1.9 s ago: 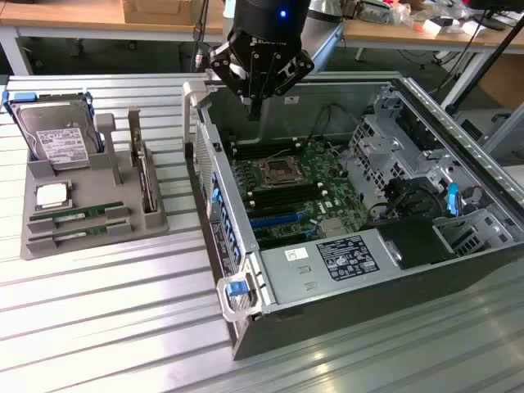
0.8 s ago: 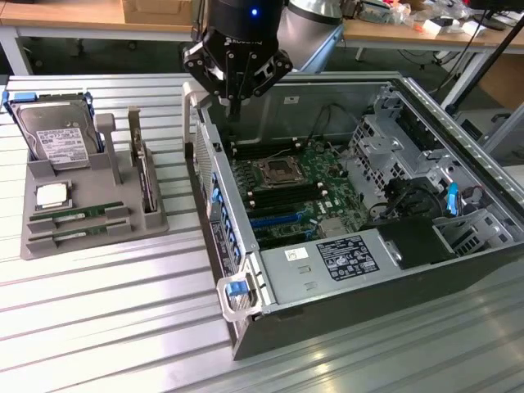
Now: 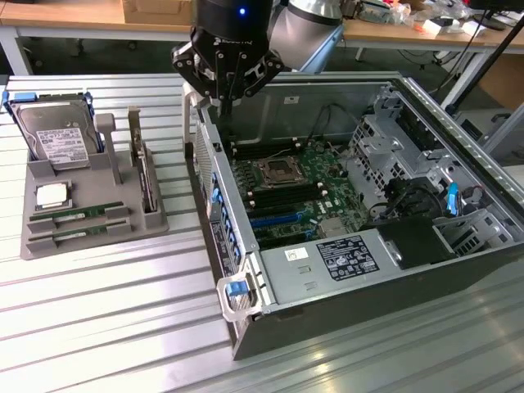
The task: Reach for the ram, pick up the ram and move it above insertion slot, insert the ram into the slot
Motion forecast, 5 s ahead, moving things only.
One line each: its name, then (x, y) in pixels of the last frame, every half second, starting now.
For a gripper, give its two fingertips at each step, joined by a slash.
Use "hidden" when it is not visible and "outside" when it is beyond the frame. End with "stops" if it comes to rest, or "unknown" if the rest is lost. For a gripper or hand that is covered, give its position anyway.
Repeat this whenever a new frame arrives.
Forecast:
gripper: (224, 119)/(224, 119) (221, 119)/(221, 119) (220, 119)/(220, 119) (220, 119)/(220, 119) (216, 119)/(216, 119) (213, 120)/(212, 120) (207, 120)/(207, 120) (202, 120)/(202, 120) (195, 121)/(195, 121) (186, 122)/(185, 122) (178, 122)/(177, 122)

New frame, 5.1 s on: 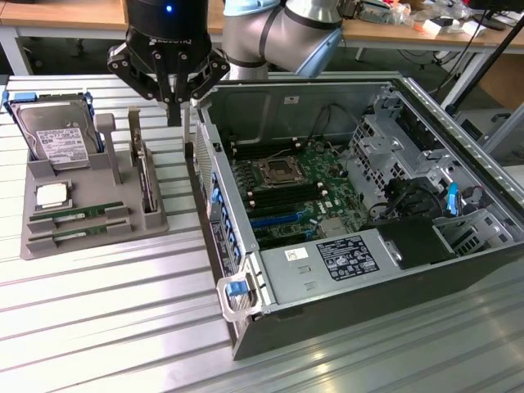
gripper: (175, 122)/(175, 123) (169, 123)/(169, 123) (161, 123)/(161, 123) (151, 124)/(151, 124) (142, 125)/(142, 125) (135, 125)/(135, 125) (124, 126)/(124, 126) (114, 127)/(114, 127) (100, 128)/(99, 128) (93, 128)/(93, 128) (86, 129)/(85, 129)

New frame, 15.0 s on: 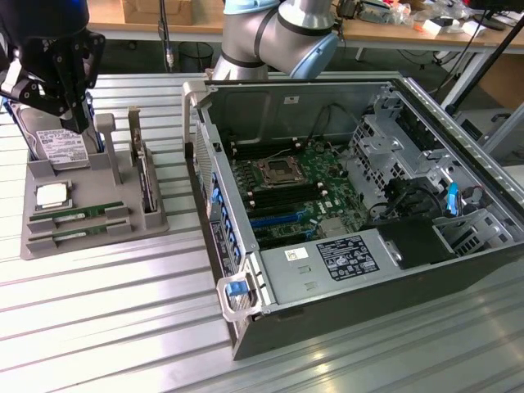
gripper: (77, 129)/(77, 129) (77, 129)/(76, 129) (76, 129)/(76, 129) (76, 129)/(76, 130) (75, 130)/(75, 130) (75, 130)/(75, 130) (74, 130)/(74, 130) (74, 131)/(74, 131) (74, 131)/(74, 131) (74, 125)/(73, 137) (76, 130)/(75, 142)

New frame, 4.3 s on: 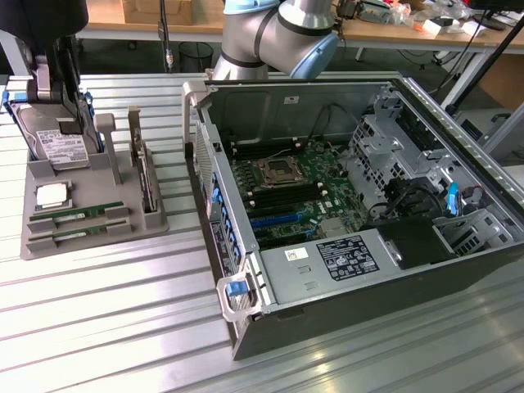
gripper: (74, 129)/(74, 133) (75, 127)/(74, 139) (78, 136)/(77, 148) (79, 143)/(78, 155) (69, 149)/(67, 161) (67, 153)/(66, 165) (71, 158)/(70, 170) (73, 165)/(72, 177) (75, 170)/(74, 182) (78, 174)/(78, 186) (83, 177)/(83, 188)

